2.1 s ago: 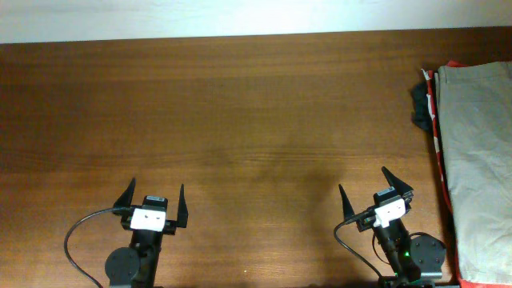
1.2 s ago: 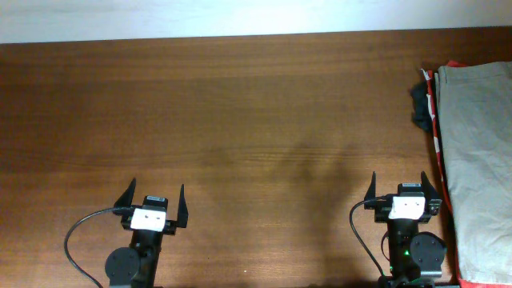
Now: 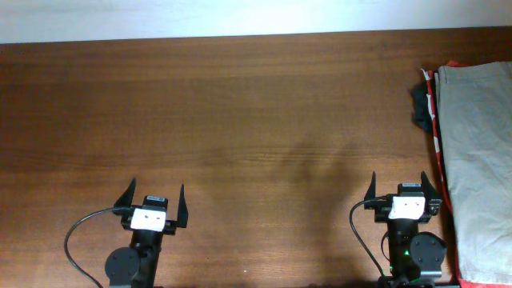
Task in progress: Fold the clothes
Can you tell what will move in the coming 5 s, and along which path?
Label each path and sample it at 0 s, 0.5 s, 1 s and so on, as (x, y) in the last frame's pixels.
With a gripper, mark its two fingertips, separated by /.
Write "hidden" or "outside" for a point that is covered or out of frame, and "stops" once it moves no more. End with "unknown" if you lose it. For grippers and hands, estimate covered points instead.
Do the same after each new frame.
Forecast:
robot's right gripper: (375, 173)/(421, 173) (375, 173)/(421, 173) (323, 201)/(357, 172) (329, 198)/(368, 167) (372, 114)/(426, 98) (368, 77)/(409, 68) (416, 66)/(462, 64) (439, 89)/(478, 92) (440, 94)/(466, 94) (451, 94)/(453, 94) (452, 93)/(452, 93)

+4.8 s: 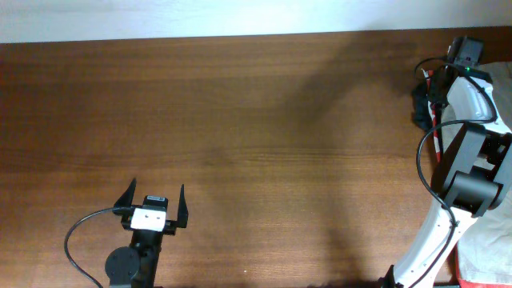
khaki shorts: (486, 170) (493, 155) (371, 133) (270, 140) (253, 143) stops
robot's left gripper: (136, 179)/(181, 185) (136, 179)/(181, 185) (136, 179)/(181, 185) (136, 179)/(181, 185) (136, 179)/(181, 185) (136, 179)/(181, 185) (153, 174)/(196, 188) (137, 143)/(185, 157) (131, 113)/(173, 113) (109, 132)/(144, 119) (125, 156)/(156, 142)
robot's right gripper: (452, 94)/(452, 94) (475, 64)/(475, 64) (297, 47)/(297, 47) (177, 113)/(211, 102) (325, 87)/(364, 94) (371, 97)/(409, 112) stops

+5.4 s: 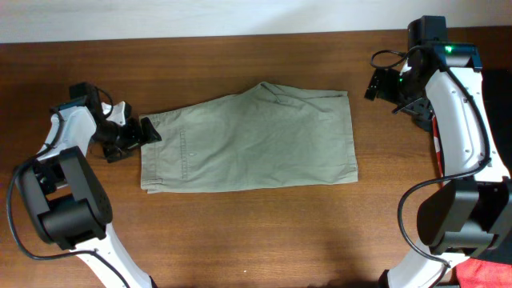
khaki shorts: (253, 143) (248, 144) (240, 146) (232, 148) (216, 142) (236, 140) (251, 143) (261, 146) (253, 142) (222, 118) (218, 124)
robot's left gripper: (134, 156)/(161, 140) (145, 157)/(170, 144) (160, 154)/(162, 153) (131, 157)/(132, 157) (127, 112)/(127, 112) (191, 103)/(191, 103) (249, 115)/(249, 115) (274, 118)/(274, 118) (218, 105)/(218, 105) (152, 73)/(152, 73) (146, 80)/(146, 80)

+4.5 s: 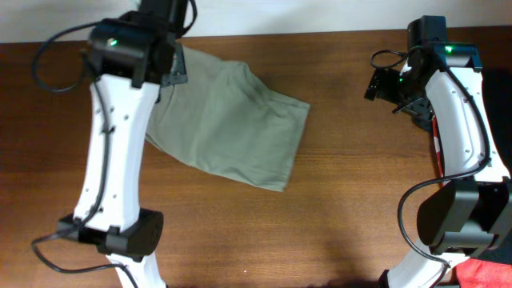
khaki shorts: (222, 118) (218, 124) (215, 130) (221, 132) (229, 134) (237, 136) (244, 136) stops
robot's left gripper: (152, 73)/(152, 73) (146, 80)/(146, 80) (167, 84)/(167, 84) (196, 89)/(196, 89) (216, 95)/(216, 95) (234, 97)/(234, 97) (257, 119)/(257, 119) (267, 122)/(271, 123) (262, 120)/(279, 125) (197, 101)/(233, 108) (158, 122)/(194, 123)

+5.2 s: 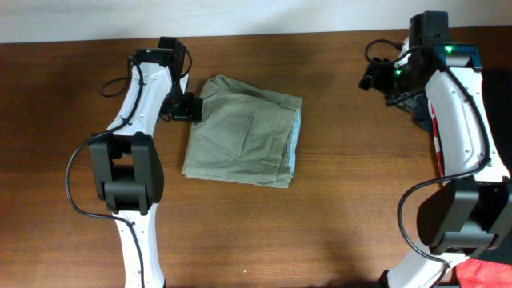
khaki shorts: (243, 134) (243, 134) (250, 131) (256, 129) (261, 128) (262, 130) (264, 130) stops
robot's left gripper: (159, 121)/(194, 122) (162, 120)/(198, 120) (163, 119)/(198, 119) (178, 106)/(202, 106) (251, 103)/(251, 103) (251, 111)/(251, 111) (225, 98)/(225, 98) (225, 121)/(225, 121) (236, 158)/(236, 158) (234, 157)/(236, 157) (209, 109)/(242, 116)
robot's right gripper: (360, 85)/(388, 100) (285, 97)/(285, 97) (289, 113)/(289, 113) (305, 93)/(312, 93) (288, 135)/(289, 135) (281, 159)/(281, 159) (292, 149)/(293, 149) (321, 90)/(321, 90) (305, 113)/(306, 113) (317, 107)/(317, 107) (310, 74)/(347, 79)

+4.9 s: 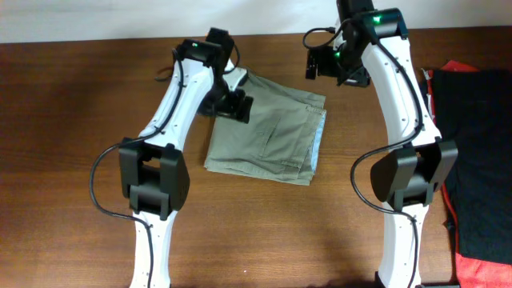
khaki shorts: (266, 130) (266, 130) (266, 130) (266, 130) (272, 130) (229, 107) (78, 113) (72, 106) (91, 87) (98, 79) (98, 79)
robot's left gripper: (218, 115)/(247, 121) (193, 111)/(223, 111) (205, 126)/(233, 128) (216, 127)/(239, 128) (228, 126)/(237, 127) (186, 104)/(186, 104) (48, 150)/(48, 150) (59, 150)/(59, 149) (94, 121)/(94, 119) (87, 129)/(95, 108) (58, 107)/(68, 88)
robot's right gripper: (308, 75)/(345, 81) (367, 65)/(404, 76) (390, 65)/(426, 80) stops

